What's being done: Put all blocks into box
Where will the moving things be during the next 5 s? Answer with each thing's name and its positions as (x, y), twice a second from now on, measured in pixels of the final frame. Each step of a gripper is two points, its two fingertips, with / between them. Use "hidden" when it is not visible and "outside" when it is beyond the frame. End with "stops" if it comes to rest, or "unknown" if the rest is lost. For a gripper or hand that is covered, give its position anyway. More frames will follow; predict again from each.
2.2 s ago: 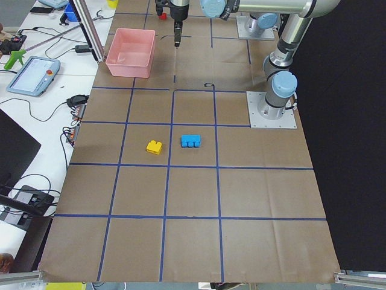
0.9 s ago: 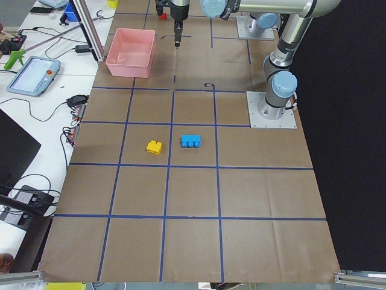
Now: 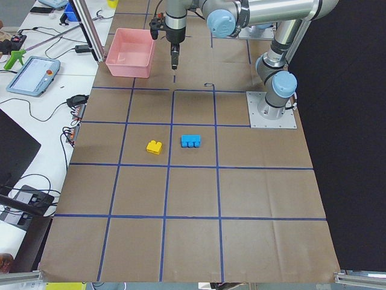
blue block: (191, 141) (191, 141) (191, 141) (191, 141) (191, 141) (191, 141) (191, 141) (191, 141) (191, 141) (183, 137) (175, 131)
robot's left gripper: (174, 69)/(175, 55) (183, 104)/(183, 88) (192, 126)/(192, 108) (189, 137)/(188, 120) (187, 145)/(186, 129) (188, 148)/(186, 132) (189, 149)/(187, 134) (190, 150)/(188, 134) (190, 149)/(188, 136) (189, 148)/(188, 138) (181, 147)/(181, 137)
robot's right gripper: outside outside outside outside outside outside outside (181, 3)/outside (183, 3)/outside (185, 4)/outside (185, 6)/outside

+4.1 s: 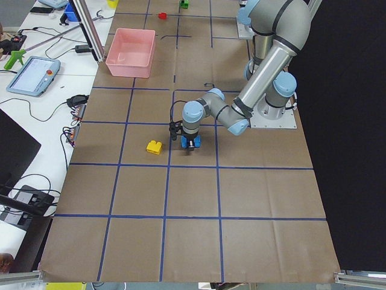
blue block: (191, 141) (182, 136) (173, 130) (165, 124) (153, 97) (142, 68) (133, 47) (137, 60) stops
robot's left gripper: (190, 149)/(188, 136) (189, 148)/(187, 138) (179, 146)/(178, 136) (163, 132)/(163, 121) (136, 92)/(139, 82) (127, 56)/(131, 48) (130, 51)/(133, 45) (128, 55)/(133, 45) (124, 52)/(129, 42) (125, 69)/(131, 56) (136, 100)/(142, 85)
robot's right gripper: (184, 3)/outside (185, 5)/outside (185, 6)/(186, 0) (185, 6)/(186, 1) (185, 3)/outside outside outside outside outside (127, 14)/(134, 13) (127, 34)/(134, 32)

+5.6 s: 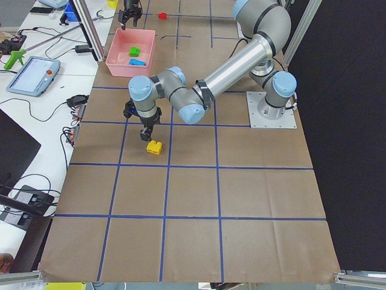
yellow block: (154, 147) (154, 147) (154, 147) (154, 147) (154, 147) (154, 147) (154, 147) (154, 148) (153, 147) (147, 141) (136, 107)
red block: (162, 16) (162, 16) (162, 16) (162, 16) (162, 16) (162, 16) (162, 16) (162, 16) (163, 14) (161, 4) hidden
robot's left gripper: (150, 140)/(158, 124) (156, 152)/(164, 138) (154, 153)/(163, 140) (147, 150)/(157, 137) (148, 150)/(158, 138) (151, 153)/(160, 140) (152, 154)/(161, 141) (150, 153)/(158, 142) (150, 152)/(157, 143) (145, 147)/(152, 139) (125, 110)/(132, 101)
robot's right gripper: (125, 30)/(136, 26) (132, 8)/(140, 3) (152, 1)/outside (163, 10)/(169, 3) (166, 16)/(170, 9) (165, 18)/(169, 10) (163, 19)/(167, 12) (162, 19)/(166, 13) (164, 18)/(165, 15) (162, 9)/(164, 6) outside

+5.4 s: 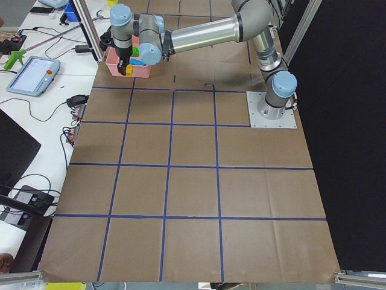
yellow block: (127, 70) (126, 66) (125, 63) stops
red block: hidden hidden hidden hidden hidden (130, 21) (132, 37) (139, 46) (148, 47) stops
robot's left gripper: (124, 74)/(127, 65) (128, 56)/(129, 46) (130, 50)/(130, 41) (129, 50)/(129, 37) (133, 60)/(135, 46) (152, 60)/(156, 48) (166, 48)/(168, 35) (170, 45)/(172, 33) stops
robot's right gripper: outside outside outside outside (141, 8)/(144, 7) (132, 24)/(135, 22) (130, 31)/(134, 30) (128, 29)/(137, 27) (135, 8)/(142, 4) outside outside

